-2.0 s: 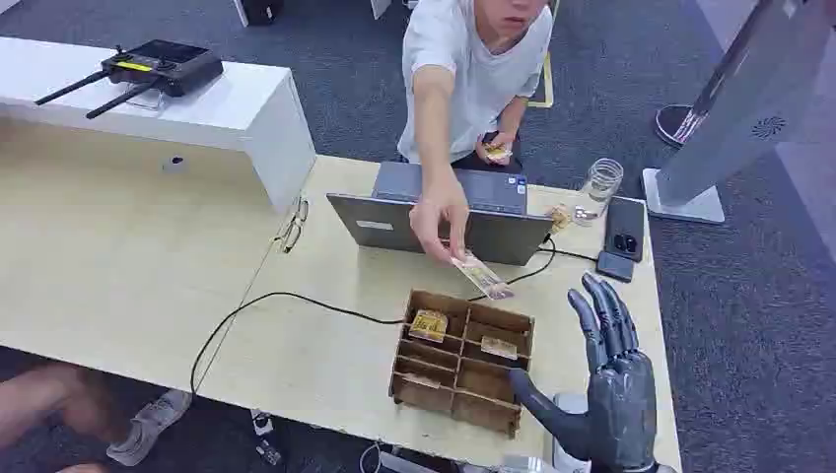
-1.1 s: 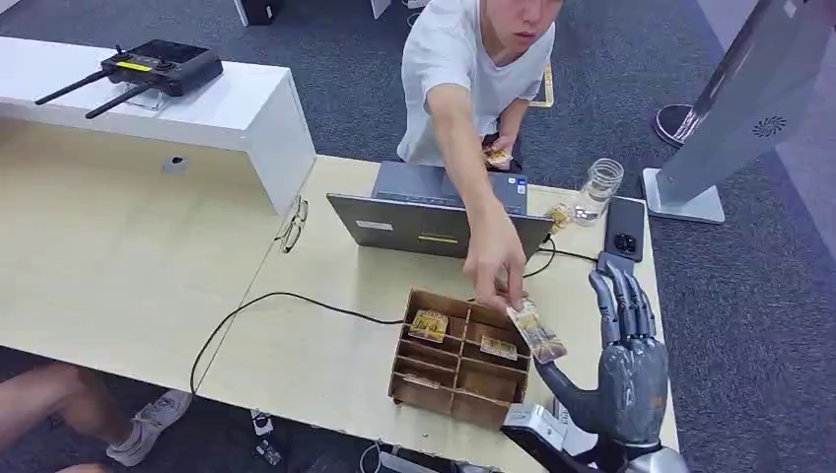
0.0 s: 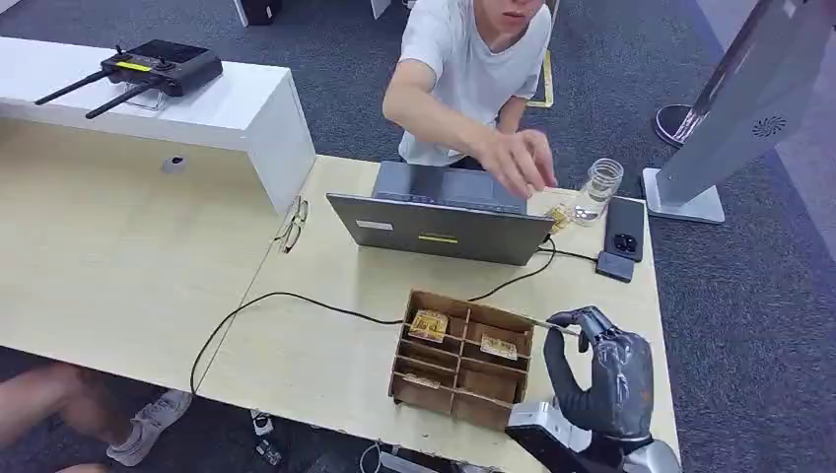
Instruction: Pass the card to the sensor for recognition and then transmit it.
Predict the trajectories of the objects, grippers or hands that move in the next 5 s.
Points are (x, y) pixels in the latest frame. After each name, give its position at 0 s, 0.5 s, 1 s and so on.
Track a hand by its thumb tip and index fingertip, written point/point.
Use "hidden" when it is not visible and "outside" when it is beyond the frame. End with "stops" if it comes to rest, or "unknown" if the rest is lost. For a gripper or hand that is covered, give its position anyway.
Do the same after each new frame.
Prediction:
pale printed card: (549, 325) (517, 350) (544, 376) (562, 392) (577, 406) (590, 415) (595, 416) (596, 412) (596, 401) (597, 390) (601, 378)
robot hand: (554, 332)/(550, 319) (538, 358)/(538, 341) (565, 383)/(566, 367) (584, 398)/(584, 382) (600, 411)/(600, 393) (613, 418)/(612, 399) (618, 416)/(617, 396) (619, 410)/(617, 391) (619, 401)/(617, 382) (618, 391)/(618, 374) (621, 382)/(623, 365)
human hand on the left: (539, 166)/(553, 184) (496, 137)/(504, 154) (499, 135)/(504, 150) (500, 134)/(504, 148) (502, 133)/(504, 147) (503, 130)/(505, 146) (502, 131)/(506, 148) (500, 133)/(504, 149) (500, 127)/(503, 143) stops

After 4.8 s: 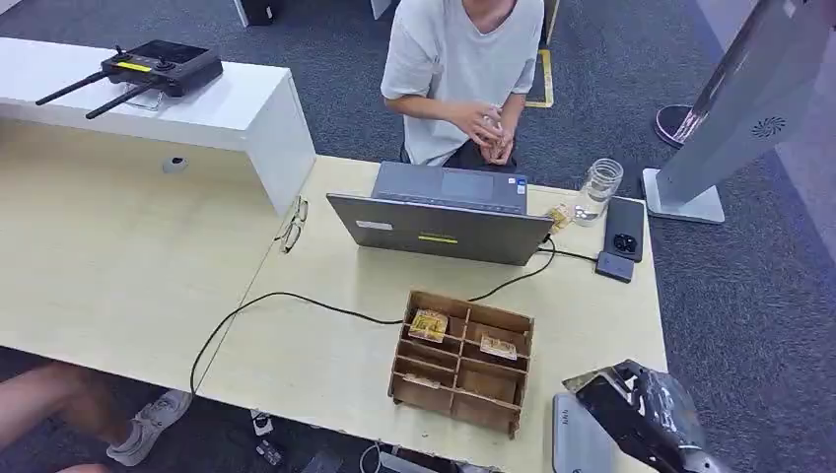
pale printed card: (597, 383) (606, 371) (594, 345) (585, 282) (579, 246) (558, 194) (537, 142) (523, 133) (510, 135) (498, 137) (500, 123)
robot hand: (618, 385)/(618, 368) (626, 378)/(630, 361) (615, 350)/(617, 335) (607, 289)/(610, 273) (604, 256)/(604, 242) (571, 269)/(604, 221) (538, 282)/(605, 200) (541, 336)/(613, 237) (553, 400)/(623, 288) (566, 464)/(634, 340) (500, 440)/(570, 349)
human hand on the left: (499, 116)/(502, 133) (502, 129)/(500, 149) (503, 132)/(506, 152) (507, 127)/(507, 142) (543, 195)/(525, 242) (536, 166)/(521, 197) (529, 136)/(517, 153) (519, 133)/(511, 146) (508, 135)/(506, 150) (498, 137)/(500, 153) (499, 123)/(504, 141)

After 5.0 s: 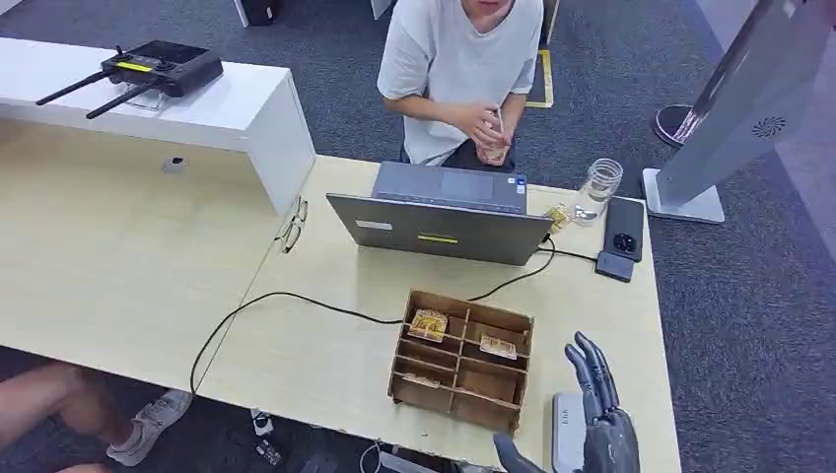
pale printed card: (500, 123) (499, 130) (498, 136) (497, 136) (493, 133) (492, 136) (493, 133) (491, 125) (491, 127) (492, 133) (494, 138)
robot hand: (500, 440)/(570, 349) (513, 423)/(557, 339) (525, 407)/(547, 331) (527, 399)/(543, 326) (512, 388)/(524, 322) (502, 380)/(508, 326) (502, 381)/(507, 330) (503, 379)/(503, 344) (502, 374)/(501, 348) (500, 369)/(501, 348) (499, 363)/(500, 349)

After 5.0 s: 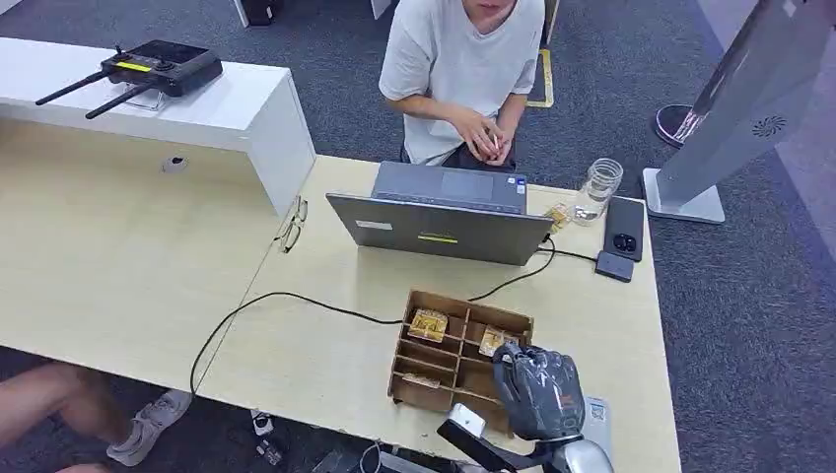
robot hand: (499, 363)/(500, 349) (493, 371)/(500, 326) (490, 379)/(501, 313) (492, 385)/(504, 313) (494, 388)/(508, 312) (502, 368)/(506, 331) (506, 358)/(503, 346) (508, 358)/(503, 345) (497, 378)/(500, 335) (495, 393)/(507, 326) (500, 386)/(513, 319)
human hand on the left: (500, 133)/(498, 152) (499, 120)/(497, 139) (494, 122)/(490, 141) (484, 147)/(474, 162) (477, 168)/(464, 179) stops

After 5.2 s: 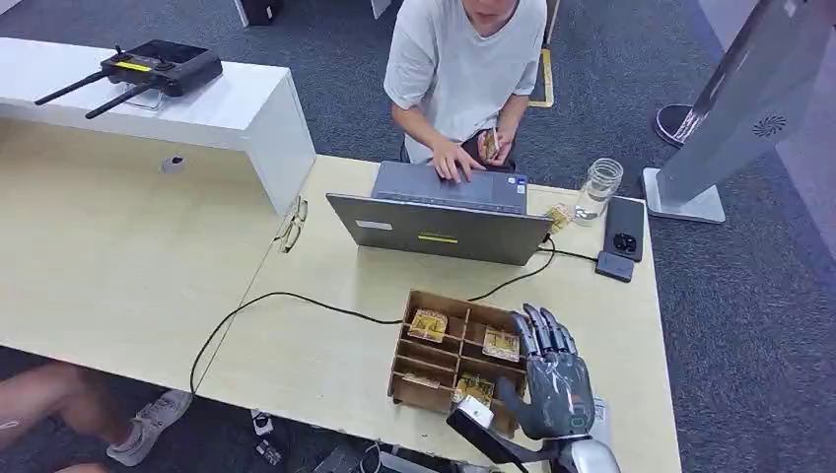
pale printed card: (495, 141) hidden hidden hidden hidden hidden hidden hidden (495, 154) stops
yellow printed card: (502, 345) (502, 345) (502, 344) (502, 343) (506, 343) (525, 336) (538, 336) (549, 337) (560, 338) (557, 305) (547, 282)
robot hand: (503, 382)/(515, 316) (504, 379)/(512, 323) (506, 374)/(510, 333) (510, 366)/(508, 346) (513, 360)/(509, 343) (520, 344)/(519, 327) (539, 345)/(543, 328) (562, 350)/(571, 333) (585, 354)/(598, 337) (585, 319)/(597, 304) (567, 296)/(579, 280)
human hand on the left: (479, 166)/(469, 179) (492, 147)/(489, 164) (501, 132)/(506, 153) (501, 131)/(507, 154) (503, 133)/(508, 156) (502, 132)/(508, 157) (499, 151)/(499, 178) (496, 175)/(488, 205) (493, 199)/(476, 231) (526, 244)/(506, 279) (528, 271)/(526, 291)

